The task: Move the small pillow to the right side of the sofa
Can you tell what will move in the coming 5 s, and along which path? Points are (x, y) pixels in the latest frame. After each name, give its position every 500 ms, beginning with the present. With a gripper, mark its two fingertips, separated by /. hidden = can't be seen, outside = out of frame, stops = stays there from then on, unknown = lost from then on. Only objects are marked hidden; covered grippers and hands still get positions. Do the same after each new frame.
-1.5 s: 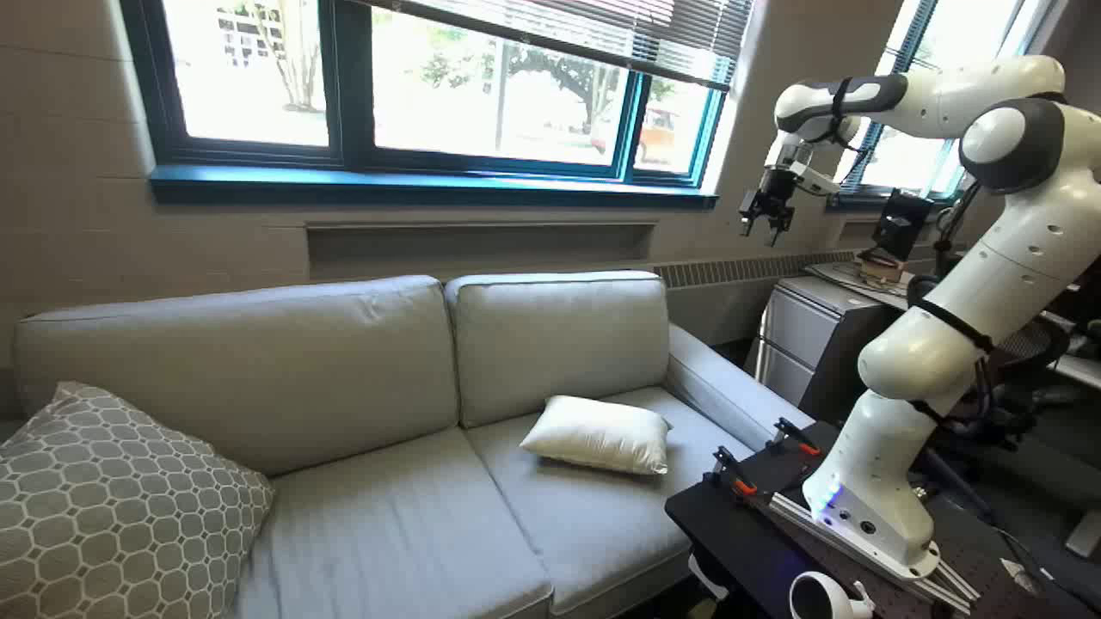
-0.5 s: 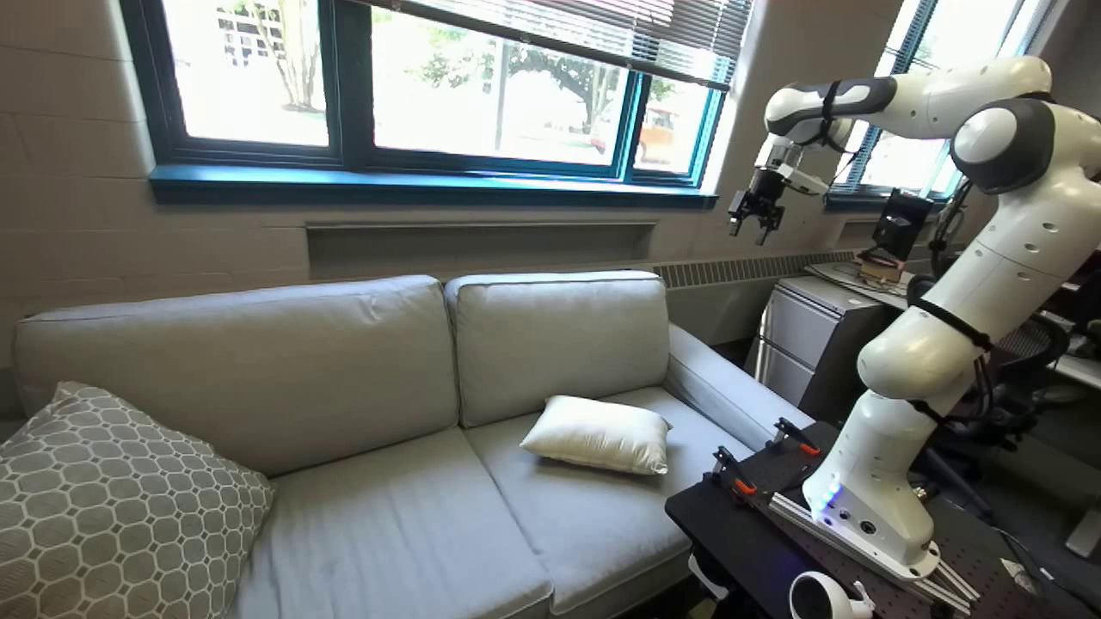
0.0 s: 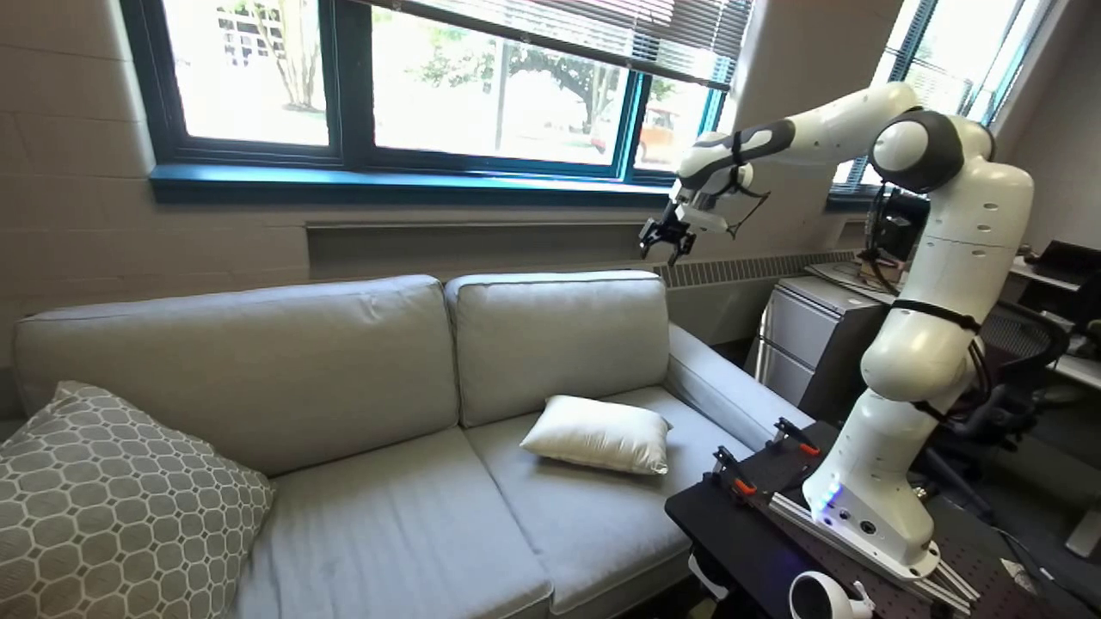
gripper: (671, 264)/(645, 258) (655, 285)/(629, 281) (653, 290)/(626, 287) (614, 342)/(587, 342) (582, 388)/(555, 392) (566, 431)/(542, 444) (565, 432)/(546, 453) (558, 410)/(546, 436) (566, 410)/(556, 436) (577, 417)/(568, 434) (584, 406)/(583, 408)

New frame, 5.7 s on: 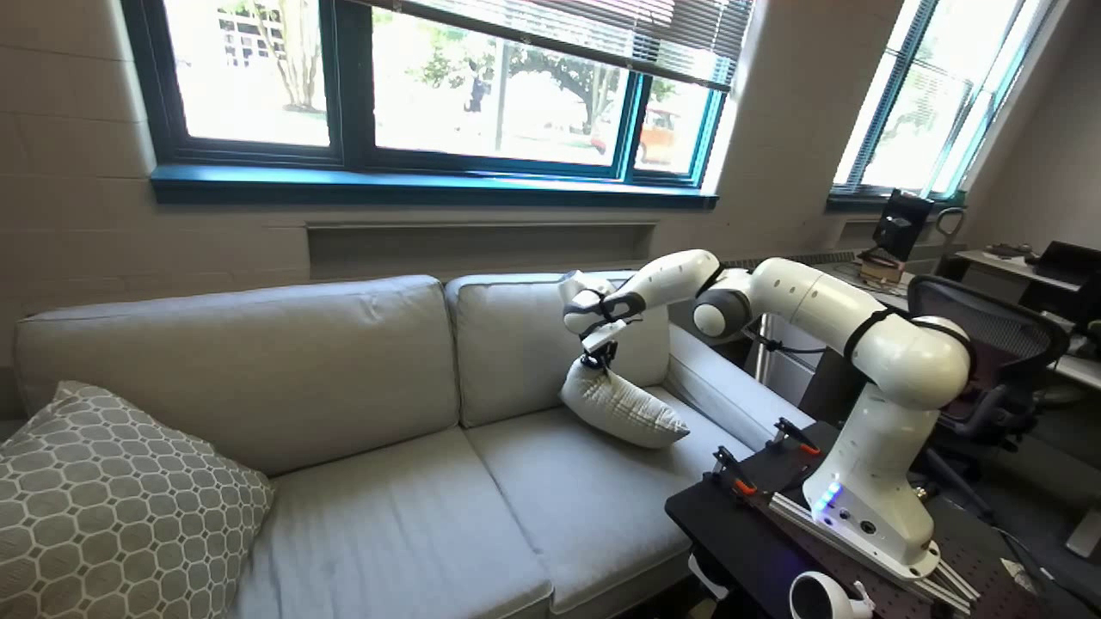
small white pillow: (621, 406) (600, 435) stops
gripper: (609, 371)/(608, 372) (638, 346)/(636, 346) (628, 347)/(620, 347) (586, 364)/(564, 368) (589, 360)/(564, 365) (572, 387)/(548, 403) (569, 408)/(550, 431) (546, 420)/(524, 439) (550, 418)/(528, 437) (601, 438)/(580, 459) (645, 445)/(626, 467)

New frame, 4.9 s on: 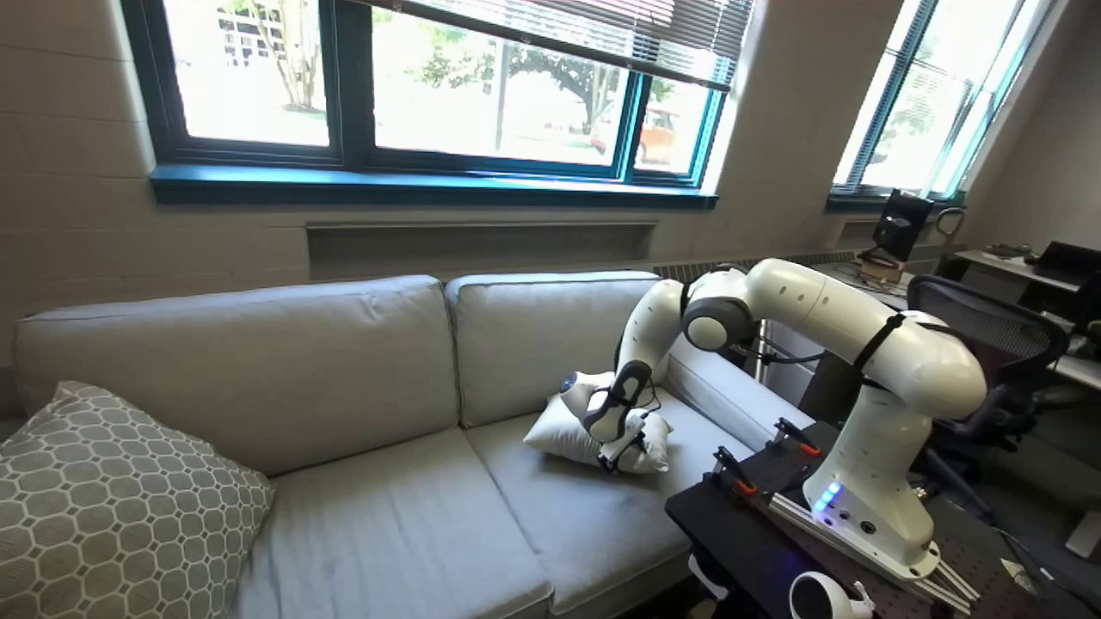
small white pillow: (599, 433) (599, 433) (601, 430) (603, 426) (605, 423) (602, 423) (617, 412) (646, 384) (653, 378) stops
gripper: (642, 448)/(622, 469) (635, 431)/(618, 455) (625, 428)/(611, 452) (621, 415)/(616, 427) (625, 416)/(624, 418) (621, 420)/(620, 422) (641, 409)/(639, 410) (691, 393)/(689, 393) (735, 360)/(732, 360) (714, 336)/(706, 335) (713, 339)/(694, 337)

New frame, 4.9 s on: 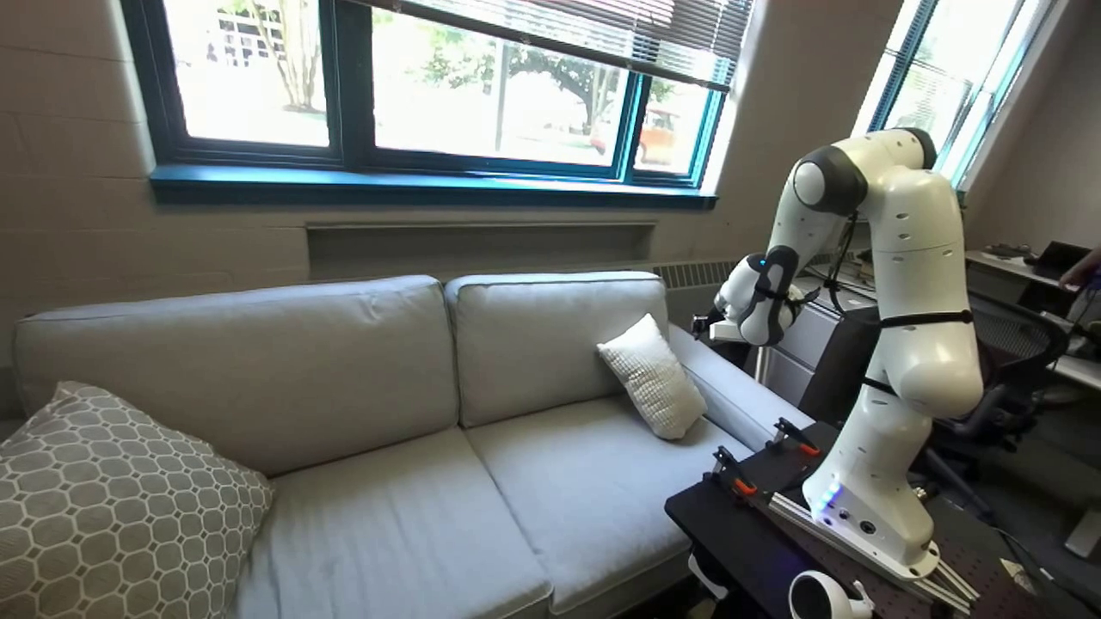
gripper: (713, 338)/(696, 336) (690, 347)/(662, 345) (657, 346)/(629, 342) (656, 360)/(629, 361) (656, 364)/(630, 368) (690, 360)/(665, 365) (684, 361)/(659, 365) (680, 367)/(657, 371) (666, 371)/(650, 375) stops

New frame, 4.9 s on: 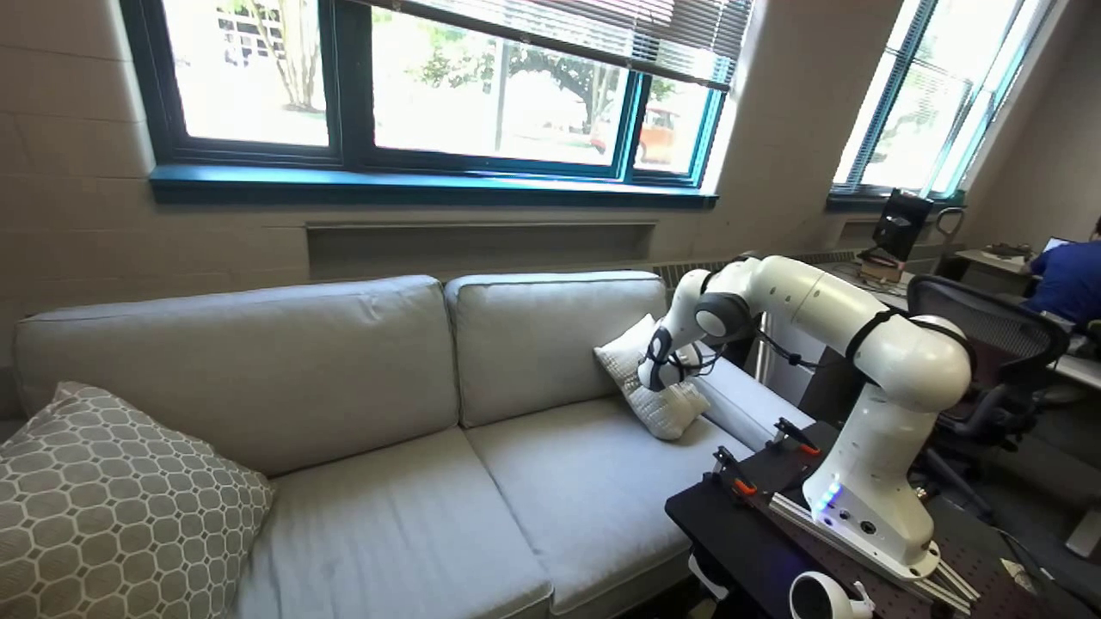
small white pillow: (652, 378) (672, 382) (718, 385) (763, 389) (775, 389) (773, 378) (749, 379) (734, 377) stops
gripper: (655, 371)/(653, 371) (672, 351)/(670, 351) (721, 329)/(719, 329) (772, 346)/(770, 346) (758, 346)/(756, 346) (745, 334)/(743, 334) (735, 344)/(734, 344) (720, 342)/(719, 342) stops

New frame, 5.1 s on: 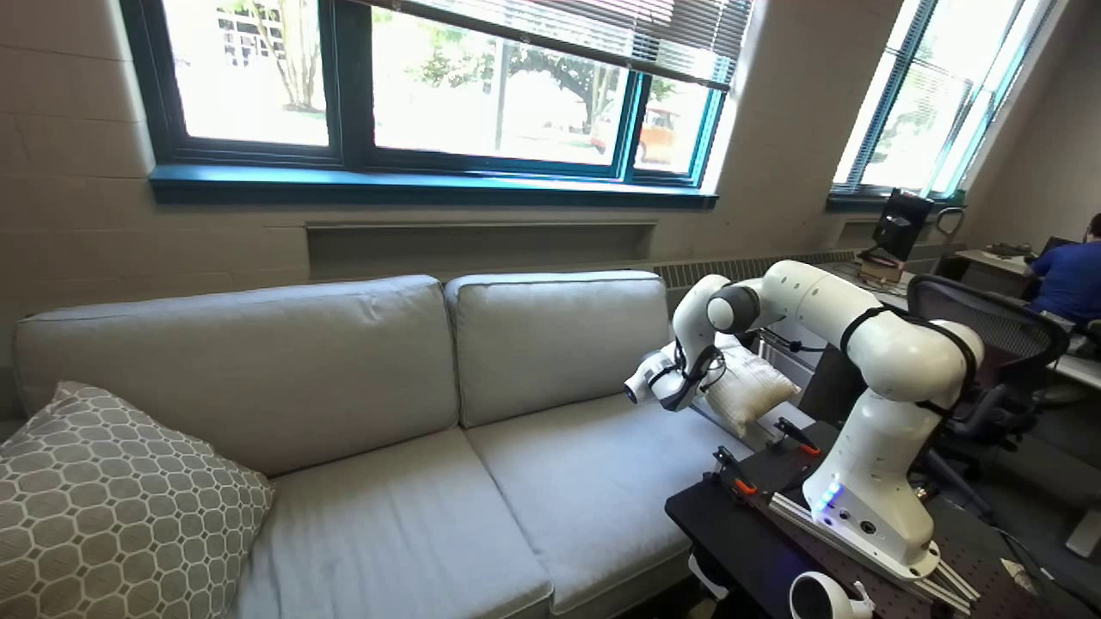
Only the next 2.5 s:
small white pillow: (733, 382) (715, 376) (698, 363) (696, 377) (693, 391) (692, 401)
gripper: (718, 348)/(717, 348) (704, 344)/(702, 345) (693, 333)/(691, 333) (696, 333)/(695, 334) (696, 339)/(694, 340) (705, 336)/(693, 342)

